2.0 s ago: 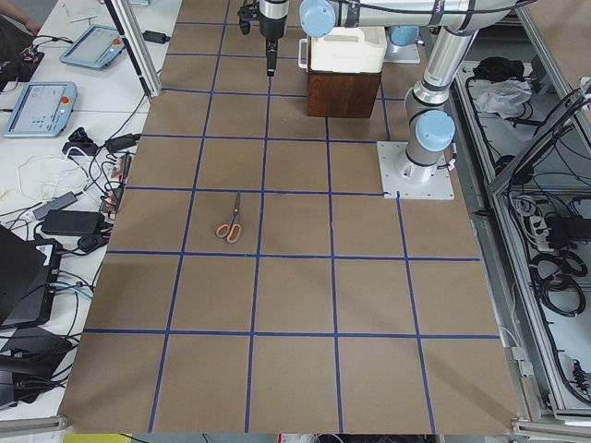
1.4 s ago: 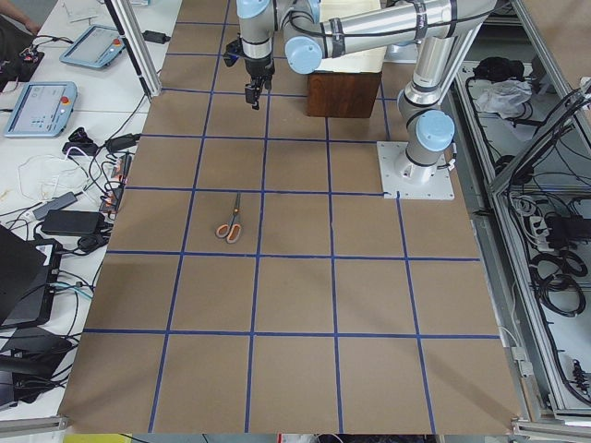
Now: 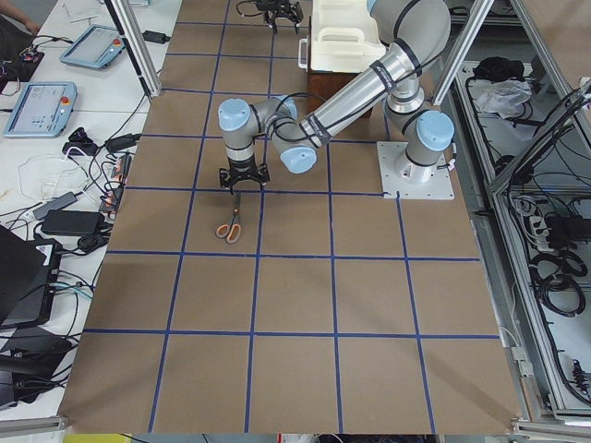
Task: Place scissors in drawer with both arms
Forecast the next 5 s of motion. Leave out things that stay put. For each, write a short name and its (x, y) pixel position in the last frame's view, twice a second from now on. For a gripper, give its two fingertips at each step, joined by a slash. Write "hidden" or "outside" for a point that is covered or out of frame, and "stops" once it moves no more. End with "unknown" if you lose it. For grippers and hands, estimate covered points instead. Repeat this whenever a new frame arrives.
orange-handled scissors: (231, 222) (231, 222) (231, 222) (231, 222) (231, 222) (231, 222) (232, 221) (232, 219) (232, 216) (234, 193) (236, 168)
wooden drawer with white handle: (329, 60) (329, 60) (329, 60) (329, 60) (329, 60) (329, 60) (328, 60) (326, 60) (324, 60) (317, 60) (310, 60)
robot's left gripper: (234, 193)/(261, 190) (223, 203)/(249, 206) (222, 209)/(245, 213) (222, 220)/(245, 222) (224, 220)/(244, 221) (225, 219)/(245, 220) (231, 221)/(241, 221) (230, 219)/(240, 220) (230, 214)/(239, 214) (229, 190)/(238, 191) (234, 166)/(243, 166)
robot's right gripper: (298, 35)/(278, 36) (296, 39)/(276, 44) (299, 42)/(281, 51) (299, 44)/(281, 54) (298, 49)/(281, 59) (302, 52)/(285, 63) (304, 54)/(289, 64) (304, 57)/(290, 66) (301, 59)/(290, 65) (294, 59)/(284, 65) (285, 60)/(275, 65)

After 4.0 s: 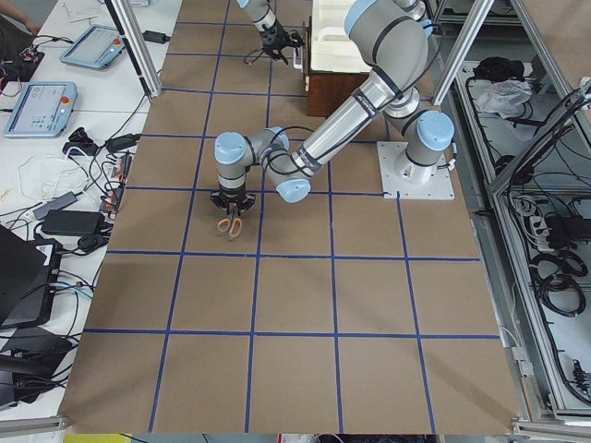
orange-handled scissors: (232, 216) (234, 191) (236, 166) (237, 152) (238, 138) (241, 125) (244, 111) (248, 96) (256, 79) (273, 57) (279, 52)
wooden drawer with white handle: (324, 60) (317, 60) (309, 60) (300, 60) (292, 61) (289, 61) stops
robot's left gripper: (230, 213)/(239, 214) (229, 187)/(238, 188) (234, 165)/(243, 164) (233, 148)/(242, 147) (234, 137)/(243, 136) (236, 125)/(245, 123) (239, 111)/(248, 108) (242, 98)/(251, 96) (248, 84)/(257, 82) (268, 59)/(277, 57) (277, 49)/(285, 48)
robot's right gripper: (301, 59)/(290, 65) (293, 60)/(283, 65) (284, 60)/(274, 65) (275, 62)/(265, 67) (267, 64)/(256, 68) (261, 65)/(250, 68) (259, 66)/(248, 69) (259, 57)/(242, 62) (257, 23)/(235, 25) outside outside

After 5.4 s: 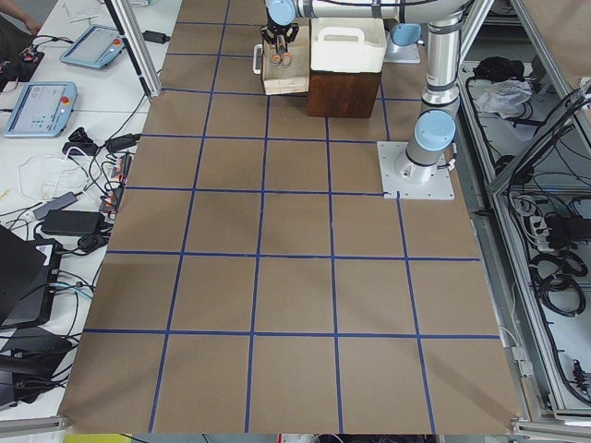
orange-handled scissors: (281, 52) (282, 55) (284, 59) (285, 61) (287, 64) stops
robot's left gripper: (278, 53)/(286, 52) (281, 55)/(289, 54) (282, 60)/(289, 59) (286, 65)/(293, 64) (283, 65)/(296, 64) (277, 54)/(299, 52) (273, 46)/(296, 43) (257, 69)/(277, 56) (258, 99)/(266, 78) (261, 101)/(262, 81) (257, 96)/(258, 77)

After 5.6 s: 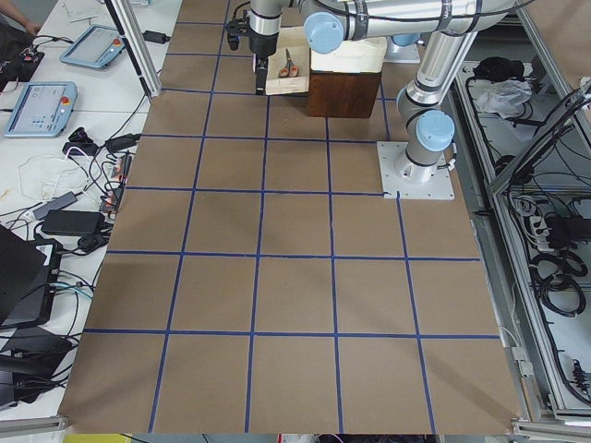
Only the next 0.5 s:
robot's left gripper: (260, 94)/(260, 74) (275, 68)/(277, 51)

